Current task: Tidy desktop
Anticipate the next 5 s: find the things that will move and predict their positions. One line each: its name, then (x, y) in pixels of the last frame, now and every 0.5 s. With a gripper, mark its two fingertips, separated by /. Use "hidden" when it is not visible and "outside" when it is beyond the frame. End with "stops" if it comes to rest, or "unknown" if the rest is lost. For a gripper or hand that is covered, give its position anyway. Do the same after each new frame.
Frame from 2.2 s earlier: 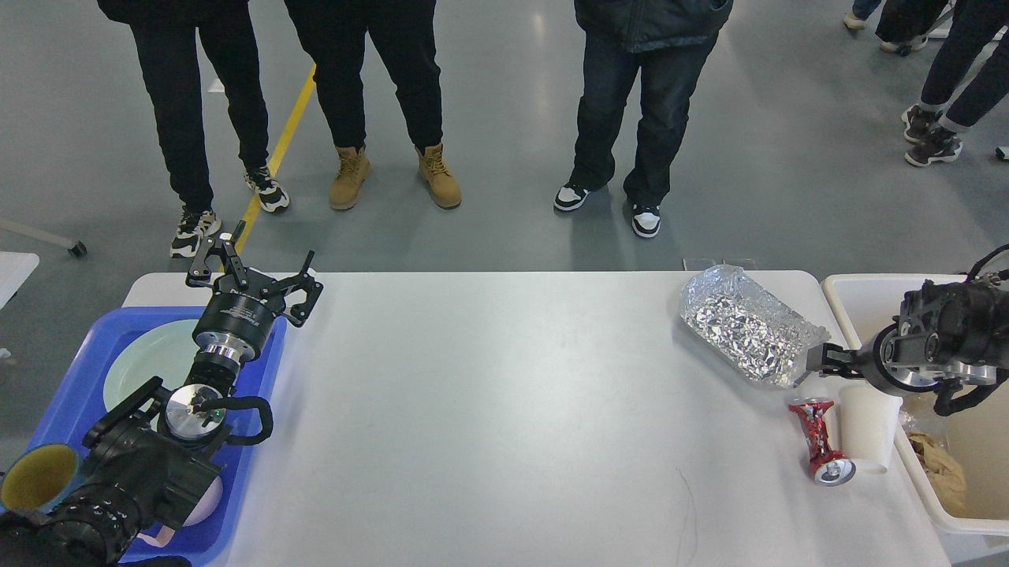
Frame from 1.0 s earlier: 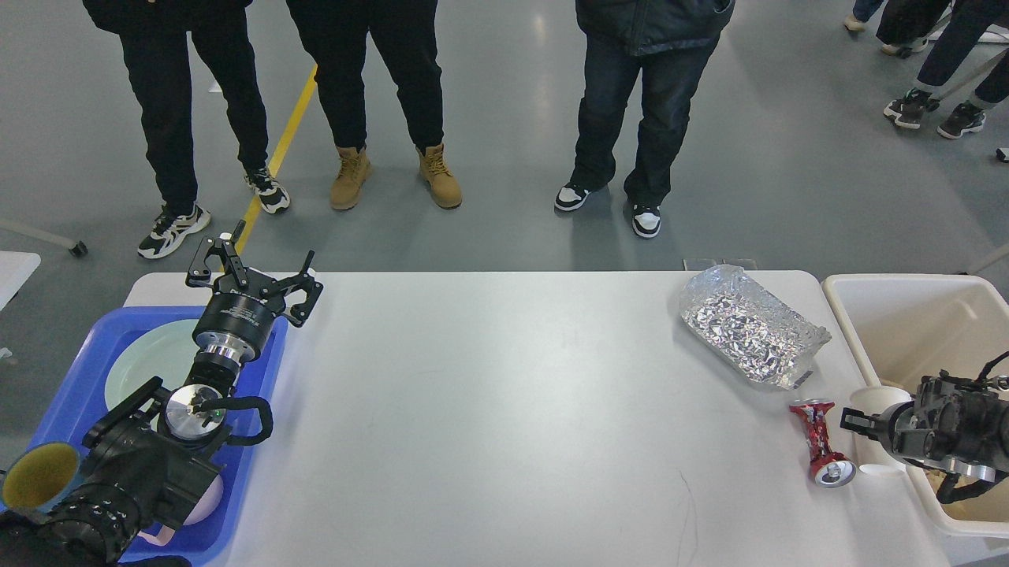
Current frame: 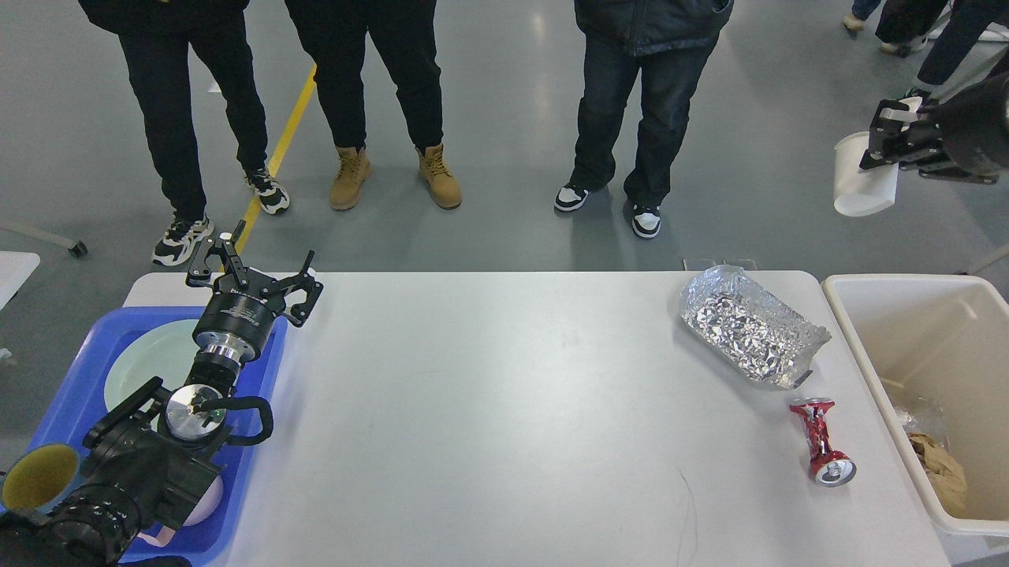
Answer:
white paper cup: (866, 173) (919, 231) (1001, 349) (974, 398) (927, 426) (924, 428) (924, 428) hidden hidden hidden hidden
robot's right gripper: (873, 186)/(873, 186) (915, 142)/(915, 142) outside (997, 335)/outside (887, 259)/(954, 287) (719, 228)/(790, 241) (719, 202)/(809, 211) (746, 277)/(818, 295) (778, 343)/(841, 363) (745, 369)/(797, 392) (756, 392)/(760, 394)

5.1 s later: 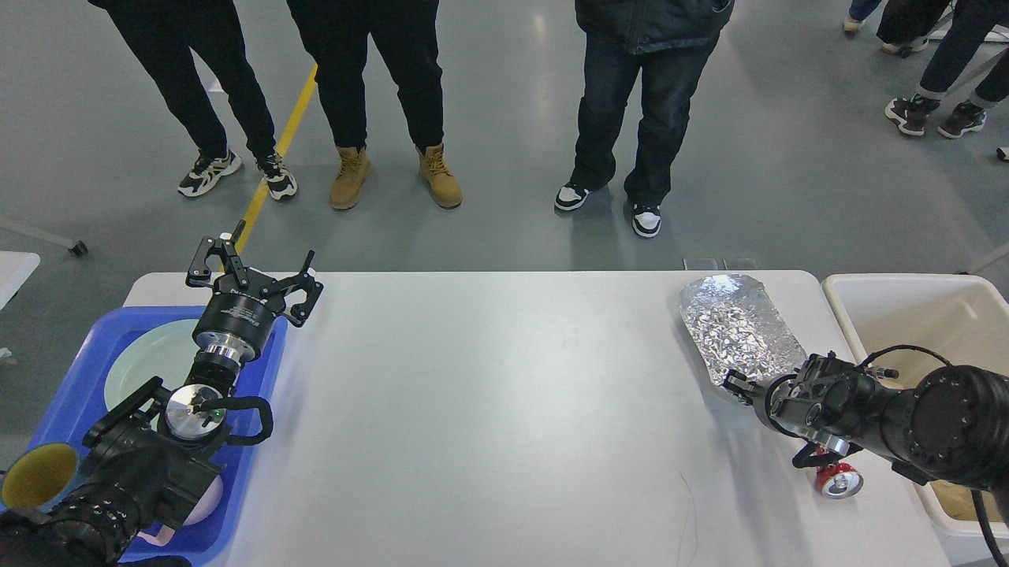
crumpled aluminum foil tray: (741, 334) (738, 296) (808, 252) (889, 210) (962, 201) (986, 332) (936, 439) stops
robot's right gripper: (752, 396)/(752, 396) (760, 371)/(760, 371) (809, 214)/(809, 214) (853, 133)/(853, 133) outside outside (999, 367)/outside (831, 249)/(904, 260) (753, 215)/(838, 216) (735, 240)/(822, 248) (849, 411)/(924, 413)

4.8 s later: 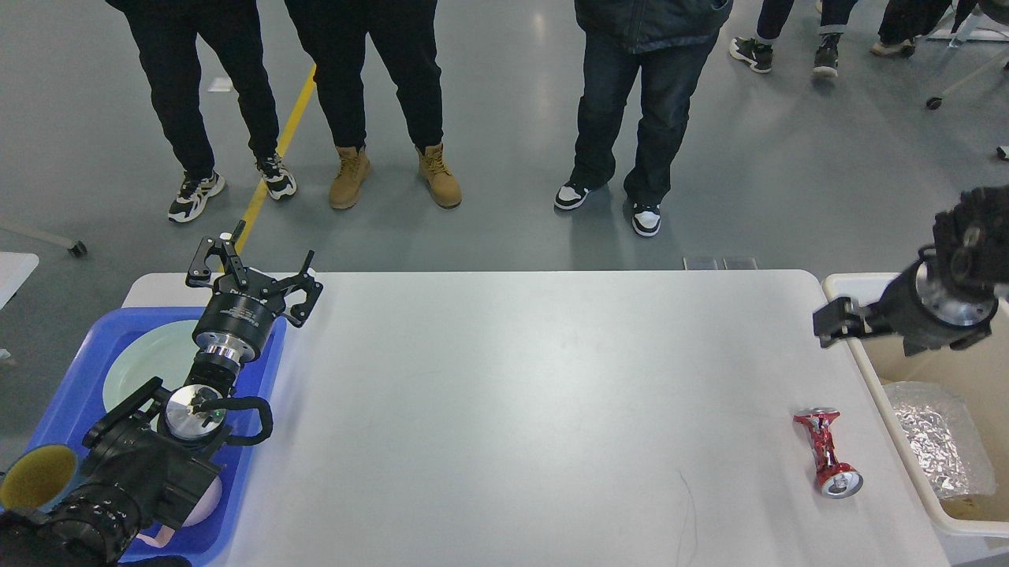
crushed red soda can: (828, 452) (828, 452) (828, 452) (827, 452) (823, 452) (807, 431) (803, 284) (825, 152) (939, 175) (995, 298) (965, 318)
robot's right gripper: (822, 337)/(900, 343) (829, 441)/(900, 442) (801, 434)/(867, 433) (806, 444)/(840, 444) (813, 446)/(825, 446) (802, 428)/(802, 428) (775, 284)/(775, 284) (799, 130)/(799, 130) (938, 161)/(938, 161) outside (981, 311)/outside

